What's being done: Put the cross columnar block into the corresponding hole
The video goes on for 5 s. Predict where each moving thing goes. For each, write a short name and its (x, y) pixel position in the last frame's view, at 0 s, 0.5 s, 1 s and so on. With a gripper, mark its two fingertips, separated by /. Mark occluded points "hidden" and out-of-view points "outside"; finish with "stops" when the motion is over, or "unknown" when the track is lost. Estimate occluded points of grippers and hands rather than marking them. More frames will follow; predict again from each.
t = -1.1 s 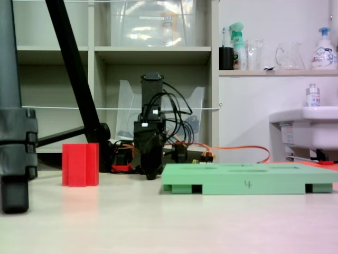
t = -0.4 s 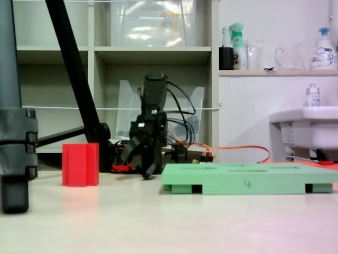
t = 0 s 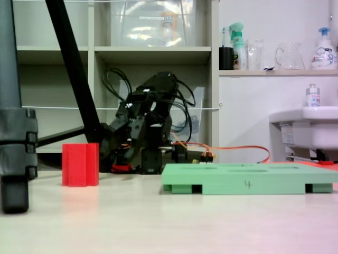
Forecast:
red cross-shaped block: (80, 165) (80, 165) (80, 165) (80, 165) (82, 164) (85, 162) (126, 149) (193, 129) (225, 137) (232, 147) (234, 155)
gripper: (106, 161)/(122, 163) (89, 110)/(117, 114) (68, 124)/(104, 127) (61, 145)/(99, 146) (61, 159)/(99, 159) (67, 160)/(100, 159) (100, 126)/(130, 126) (182, 118)/(211, 116) (214, 129)/(241, 125) (226, 142)/(254, 138) (226, 147)/(254, 143)

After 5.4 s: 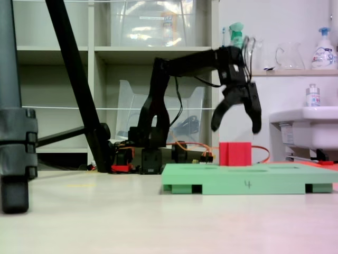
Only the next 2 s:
gripper: (221, 137)/(253, 133) (191, 52)/(202, 73) (153, 101)/(153, 122) (152, 156)/(153, 174) (157, 166)/(156, 182)

